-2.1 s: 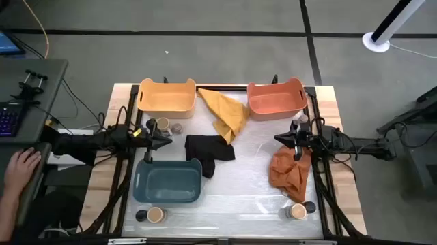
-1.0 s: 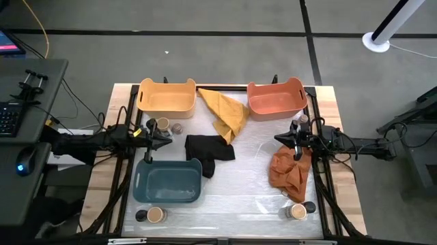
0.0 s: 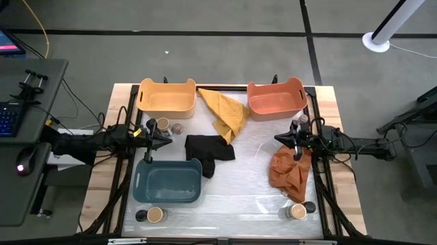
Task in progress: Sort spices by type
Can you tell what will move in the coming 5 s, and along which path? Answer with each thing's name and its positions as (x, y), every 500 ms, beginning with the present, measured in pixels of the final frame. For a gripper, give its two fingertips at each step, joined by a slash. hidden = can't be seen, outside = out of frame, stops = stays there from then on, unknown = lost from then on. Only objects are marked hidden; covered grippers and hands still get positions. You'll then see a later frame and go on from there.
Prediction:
robot's left gripper: (173, 141)/(173, 141) (173, 141)/(173, 141) (173, 141)/(173, 141) (173, 141)/(173, 141) (173, 141)/(173, 141) (173, 141)/(173, 141) (166, 132)/(166, 132) (152, 121)/(152, 121) (159, 104)/(164, 111) (152, 114)/(160, 122) (159, 114)/(167, 122)

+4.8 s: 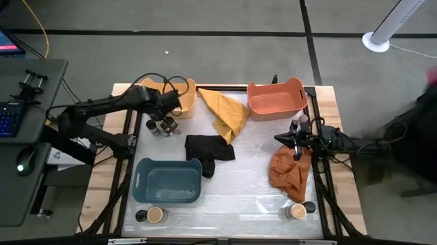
tan-lidded spice jar: (164, 127) (164, 127) (164, 127) (164, 127) (166, 125) (170, 121) (175, 118) (164, 103) (154, 94) (155, 98) (156, 101)
small pinkish spice jar: (178, 129) (178, 129) (178, 129) (178, 129) (179, 128) (184, 128) (189, 127) stops
robot's left gripper: (160, 114)/(167, 122) (157, 114)/(166, 121) (159, 114)/(167, 123) (159, 118)/(168, 126) (159, 119)/(168, 127) (155, 122)/(164, 130) (164, 119)/(170, 126) (153, 91)/(162, 97) (141, 89)/(150, 94) (147, 93)/(157, 97) (150, 96)/(160, 99)

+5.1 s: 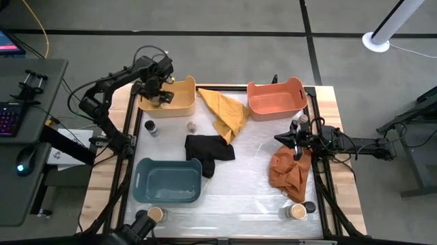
robot's left gripper: (148, 100)/(158, 104) (147, 100)/(157, 104) (144, 99)/(155, 104) (146, 100)/(159, 106) (153, 81)/(167, 86) (181, 120)/(188, 133) (184, 182)/(183, 200) (168, 197)/(167, 216) (160, 212)/(160, 232) (156, 203)/(157, 222) (156, 208)/(158, 227)

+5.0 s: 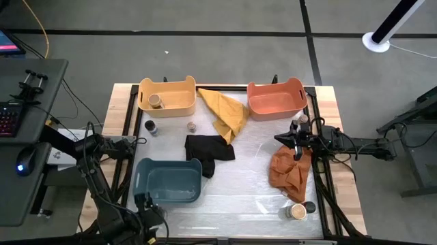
tan-lidded spice jar: hidden hidden hidden hidden hidden hidden hidden (198, 154) hidden (169, 82) (166, 92)
small pinkish spice jar: (192, 127) (192, 127) (192, 127) (192, 127) (192, 127) (192, 127) (194, 122) (199, 112) stops
teal plastic bin: (167, 180) (167, 180) (167, 180) (167, 180) (167, 180) (167, 180) (168, 170) (171, 146) (168, 151) stops
black cloth: (208, 152) (208, 152) (208, 152) (208, 152) (208, 152) (208, 152) (205, 148) (200, 139) stops
robot's left gripper: (156, 208)/(158, 227) (155, 206)/(157, 225) (155, 205)/(157, 224) (155, 206)/(157, 225) (156, 206)/(157, 224) (159, 206)/(161, 219) (174, 189)/(177, 203) (188, 144)/(192, 157) (171, 85)/(181, 93) (158, 74)/(168, 77) (160, 83)/(169, 88)

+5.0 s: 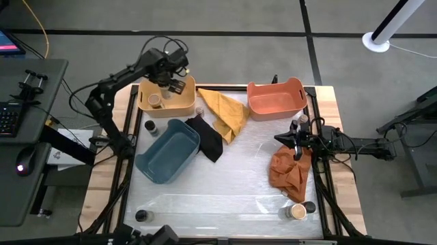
tan-lidded spice jar: (166, 92) (166, 101) stops
robot's left gripper: (160, 83)/(169, 88) (158, 94)/(168, 97) (158, 96)/(169, 100) (155, 100)/(166, 105) (158, 99)/(170, 104) (157, 100)/(169, 105) (155, 96)/(167, 102) (172, 101)/(182, 106) (186, 137)/(194, 148) (185, 142)/(185, 143) (183, 150)/(183, 150)

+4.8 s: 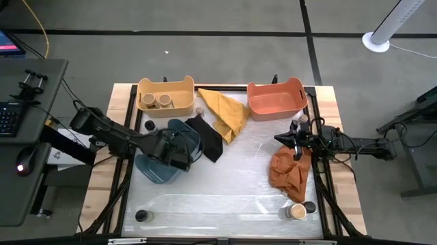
teal plastic bin: (168, 151) (168, 154) (166, 163) (164, 172) (158, 172) (156, 171) (156, 172) (155, 173) stops
robot's left gripper: (181, 144)/(181, 144) (183, 165)/(183, 165) (162, 198)/(162, 198) (137, 191)/(137, 191) (125, 178)/(125, 178) (160, 169)/(160, 169) (178, 169)/(178, 169) (184, 188)/(184, 188) (181, 182)/(181, 182) (193, 133)/(193, 133) (200, 141)/(200, 141)

